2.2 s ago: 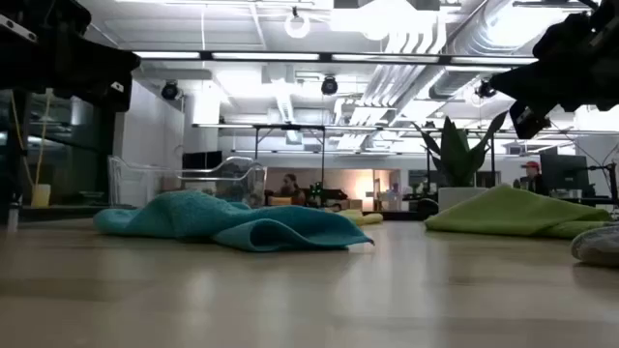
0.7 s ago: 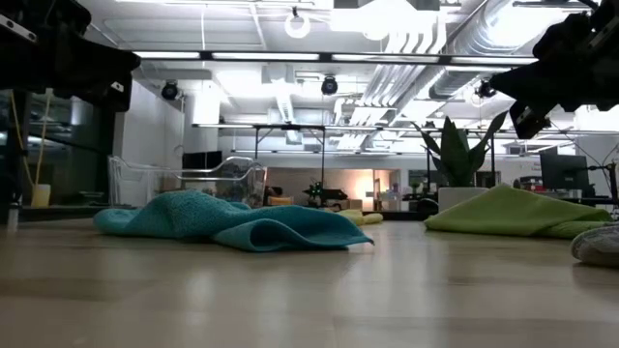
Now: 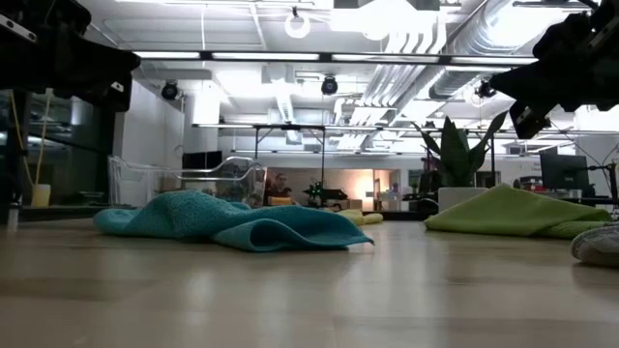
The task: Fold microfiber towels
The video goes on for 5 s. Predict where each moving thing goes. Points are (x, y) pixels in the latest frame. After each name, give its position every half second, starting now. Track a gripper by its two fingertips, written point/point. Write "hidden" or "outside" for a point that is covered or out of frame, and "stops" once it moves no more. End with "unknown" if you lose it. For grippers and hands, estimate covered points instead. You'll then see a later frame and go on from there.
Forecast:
robot's left gripper: (137, 60)/(137, 60) (137, 60)/(137, 60) (137, 60)/(137, 60) (137, 60)/(137, 60) (137, 60)/(137, 60) (137, 60)/(137, 60) (137, 59)/(137, 59) outside (179, 9)/outside (180, 109)/(170, 92) (166, 182)/(147, 180)

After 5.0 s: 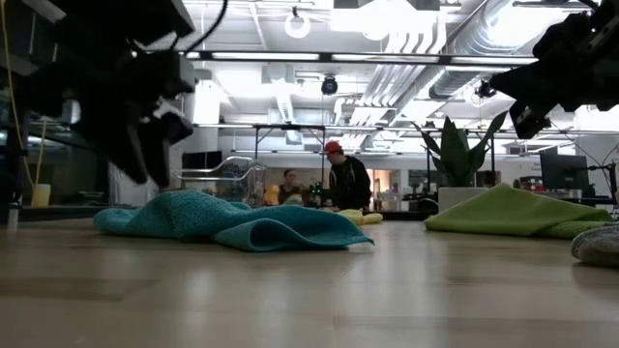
teal microfiber towel: (232, 222) (232, 222) (231, 223) (228, 223) (224, 215) (222, 203) (221, 197) stops
robot's left gripper: (163, 188)/(144, 185) (159, 216)/(144, 217) (138, 220)/(119, 218) (119, 219)/(106, 216) (117, 184)/(116, 184) (142, 105)/(142, 105) stops
robot's right gripper: (490, 85)/(490, 85) (490, 85)/(490, 85) (490, 85)/(490, 85) (490, 85)/(490, 85) (490, 85)/(490, 85) (490, 85)/(490, 85) (482, 38)/(482, 38) (439, 12)/(439, 12) (388, 83)/(388, 85) (379, 197)/(372, 210) (360, 237)/(358, 240)

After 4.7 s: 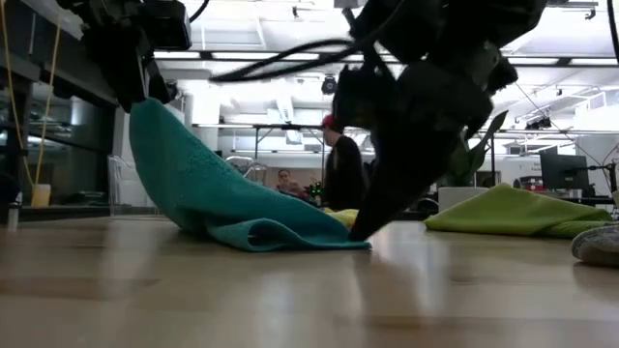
teal microfiber towel: (221, 197) (222, 195) (222, 195) (222, 195) (246, 165) (269, 134) (280, 121) (266, 138) (250, 149) (245, 141) (260, 129)
robot's left gripper: (141, 101)/(141, 101) (141, 101)/(141, 101) (141, 101)/(141, 101) (141, 101)/(141, 101) (169, 46)/(169, 46) outside (190, 16)/(190, 16) (155, 58)/(155, 58) (88, 88)/(88, 88) (100, 15)/(100, 15) (168, 5)/(168, 5)
robot's right gripper: (359, 235)/(356, 242) (365, 223)/(360, 226) (355, 225)/(356, 225) (358, 241)/(360, 242) (386, 159)/(386, 159) (371, 10)/(371, 10) (373, 20)/(373, 20) (373, 49)/(373, 49) (408, 116)/(408, 116) (419, 87)/(419, 87) (389, 52)/(389, 52)

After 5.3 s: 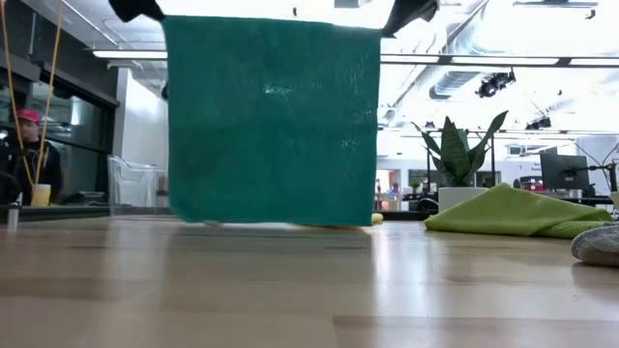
teal microfiber towel: (272, 122) (249, 158) (243, 178) (245, 196) (244, 218) (251, 216) (248, 217) (249, 221) (249, 230) stops
robot's left gripper: (159, 20)/(159, 20) (91, 81)/(91, 81) outside (12, 120)/(12, 120) (136, 173)/(136, 173) (126, 186)/(126, 186) (132, 184)/(132, 184) (136, 183)/(136, 183) (147, 144)/(146, 138) (146, 135)/(147, 117) (139, 154)/(142, 139)
robot's right gripper: (385, 37)/(385, 37) (404, 101)/(404, 101) (484, 162)/(484, 162) (456, 163)/(456, 163) (395, 189)/(395, 189) (393, 190)/(393, 190) (390, 189)/(390, 189) (386, 189)/(390, 190) (418, 178)/(428, 181) (431, 167)/(451, 190) (393, 216)/(420, 235)

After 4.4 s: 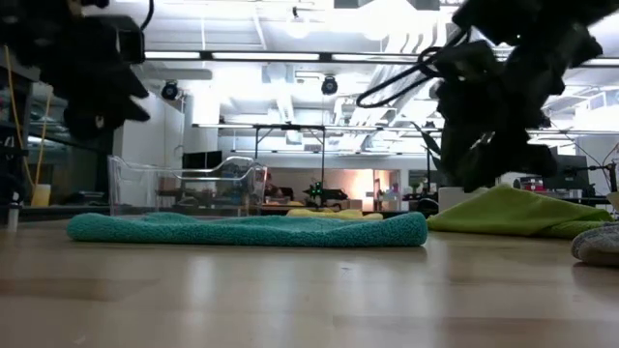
teal microfiber towel: (249, 230) (249, 230) (249, 230) (249, 230) (249, 230) (249, 230) (249, 230) (250, 231) (250, 231) (235, 196) (238, 200)
robot's left gripper: (148, 120)/(147, 101) (143, 149)/(146, 133) (136, 159)/(138, 145) (107, 158)/(98, 142) (101, 160)/(75, 151) (104, 219)/(78, 223) (88, 241)/(79, 243) (83, 240)/(82, 241) (82, 241)/(81, 241) (28, 156)/(27, 156) (82, 178)/(82, 177)
robot's right gripper: (444, 169)/(462, 190) (400, 206)/(425, 225) (369, 221)/(398, 238) (397, 208)/(419, 221) (414, 141)/(426, 157) (409, 142)/(421, 156) (388, 89)/(385, 112) (409, 202)/(390, 202) (417, 246)/(410, 244) (428, 168)/(428, 168) (408, 176)/(408, 176)

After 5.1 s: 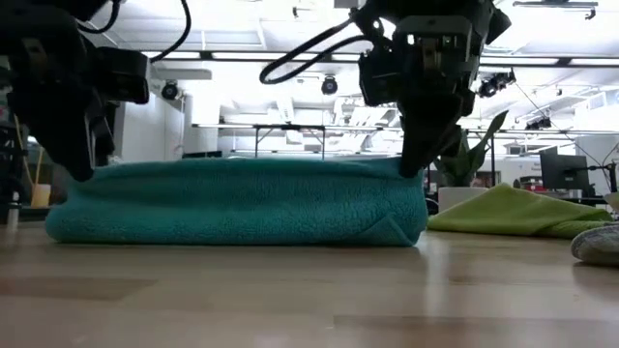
teal microfiber towel: (240, 203) (237, 210) (235, 218) (232, 225) (232, 225) (232, 225) (226, 225) (252, 222) (327, 213) (383, 205) (363, 198)
robot's left gripper: (84, 182)/(83, 182) (87, 191)/(86, 191) (89, 190)/(84, 183) (116, 142)/(112, 127) (95, 163)/(94, 142) (45, 194)/(47, 177) (37, 203)/(40, 187) (29, 211)/(34, 196) (83, 192)/(88, 175) (159, 172)/(159, 162) (206, 233)/(206, 233)
robot's right gripper: (410, 178)/(410, 178) (412, 186)/(412, 186) (410, 184)/(416, 195) (460, 189)/(466, 202) (424, 196)/(451, 223) (385, 203)/(423, 242) (376, 214)/(417, 254) (364, 226)/(394, 253) (441, 202)/(442, 202) (452, 148)/(452, 148) (400, 136)/(400, 136)

